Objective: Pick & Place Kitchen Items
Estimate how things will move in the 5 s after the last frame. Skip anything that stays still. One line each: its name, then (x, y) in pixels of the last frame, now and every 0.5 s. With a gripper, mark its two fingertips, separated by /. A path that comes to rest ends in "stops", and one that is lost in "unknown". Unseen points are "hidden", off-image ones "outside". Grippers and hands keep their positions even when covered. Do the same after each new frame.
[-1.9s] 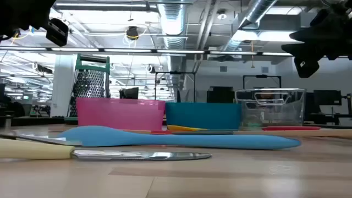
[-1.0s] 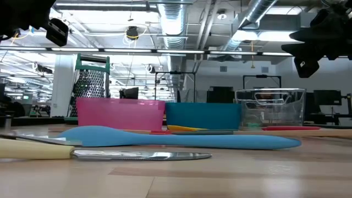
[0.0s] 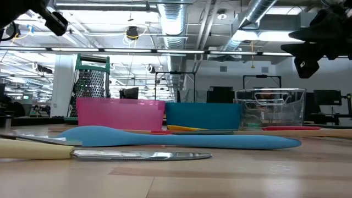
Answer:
robot's left gripper: outside outside outside outside outside outside outside (36, 25)/(16, 2) (5, 54)/outside (2, 52)/outside outside
robot's right gripper: (287, 36)/(281, 46) (289, 12)/(282, 25) outside/(284, 13) outside/(283, 9) outside/(275, 17) (291, 35)/(293, 46) (327, 69)/(327, 74) (344, 63)/(344, 69) (345, 61)/(345, 68) (338, 91)/(340, 90) (329, 110)/(331, 108)

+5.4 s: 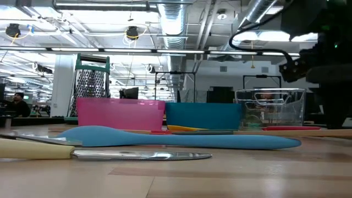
red slotted spoon: (327, 130) (329, 130) (326, 100) (299, 71) (269, 64) (266, 83) (271, 100) (273, 111) (273, 116) stops
clear plastic bin: (270, 109) (270, 109) (270, 109) (270, 109) (270, 110) (270, 111) (274, 111) (280, 111) stops
robot's left gripper: outside outside outside outside outside outside outside outside outside (70, 12)/(70, 12) (59, 22)/(59, 22)
robot's right gripper: (333, 131)/(337, 128) (340, 141)/(343, 140) (348, 121)/(348, 121) (264, 53)/(265, 55) (245, 53)/(247, 53) (249, 76)/(250, 76) (255, 94)/(257, 93) (255, 102)/(261, 101) (243, 69)/(254, 70) (281, 38)/(287, 49) (342, 50)/(337, 67)

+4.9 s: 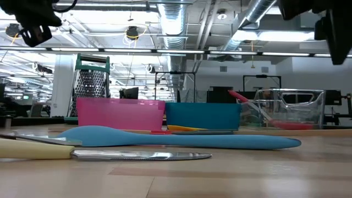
gray spatula with wooden handle: (272, 133) (272, 133) (272, 133) (274, 136) (275, 142) stops
robot's left gripper: (61, 24)/(61, 24) (54, 19)/(54, 19) (53, 34)/(53, 32) (54, 37)/(51, 29) (54, 37)/(51, 30) (56, 37)/(54, 30) stops
robot's right gripper: (341, 48)/(337, 63) (342, 82)/(335, 98) outside/(342, 129) outside outside (331, 86)/(327, 93) (303, 95)/(299, 99) (261, 110)/(259, 114) (257, 121)/(255, 122) (249, 137)/(251, 137) (254, 143)/(254, 142)

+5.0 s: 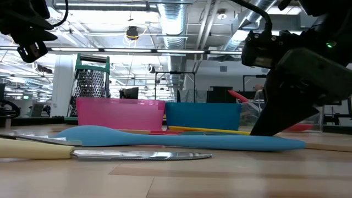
gray spatula with wooden handle: (275, 142) (274, 117) (262, 82) (243, 73) (223, 80) (216, 97) (214, 102) (213, 107) stops
robot's right gripper: (254, 143)/(254, 142) (260, 127)/(260, 128) (220, 61)/(222, 64) (200, 73)/(203, 75) (198, 88)/(202, 89) (198, 102)/(201, 103) (193, 101)/(203, 102) (206, 49)/(215, 54) (266, 28)/(276, 38) (280, 75)/(284, 81) (230, 101)/(236, 103)

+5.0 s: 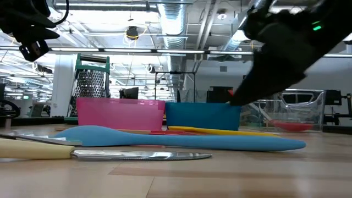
red slotted spoon: (273, 117) (273, 117) (273, 117) (273, 117) (273, 117) (273, 117) (273, 117) (273, 117) (269, 116) (264, 116) (263, 116)
yellow silicone utensil: (223, 131) (223, 131) (223, 131) (224, 117) (224, 102) (239, 46) (274, 65) (287, 83) (284, 93) (281, 97) (281, 97)
clear plastic bin: (282, 111) (282, 111) (282, 111) (282, 111) (282, 111) (282, 111) (282, 111) (282, 111) (279, 111) (275, 111) (274, 111)
robot's right gripper: (230, 101)/(236, 103) (208, 123)/(216, 121) (206, 136)/(213, 134) (213, 138)/(214, 138) (207, 100)/(208, 100) (225, 41)/(226, 43) (265, 71)/(267, 71) (279, 90)/(281, 89) (274, 100)/(276, 99) (272, 104)/(274, 104) (272, 105)/(273, 105)

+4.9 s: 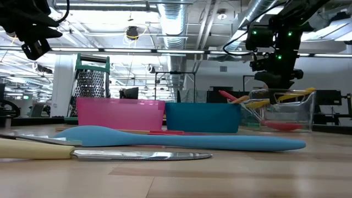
yellow silicone utensil: (281, 97) (281, 97) (282, 97) (279, 97) (279, 100) (276, 100) (275, 123) stops
robot's left gripper: (62, 35)/(59, 28) (62, 35)/(59, 28) (63, 35)/(60, 28) (63, 34)/(60, 28) (63, 34)/(60, 28) (63, 34)/(60, 28) (63, 34)/(60, 28) (63, 35)/(61, 28) (61, 32)/(58, 25) (57, 28)/(53, 21) (61, 18)/(57, 10)
robot's right gripper: (272, 105)/(273, 105) (273, 106)/(274, 106) (273, 101)/(275, 101) (270, 101)/(272, 101) (270, 105)/(272, 105) (267, 104)/(269, 104) (266, 104)/(270, 104) (255, 90)/(262, 91) (233, 23)/(237, 33) outside/(274, 10) outside/(285, 31)

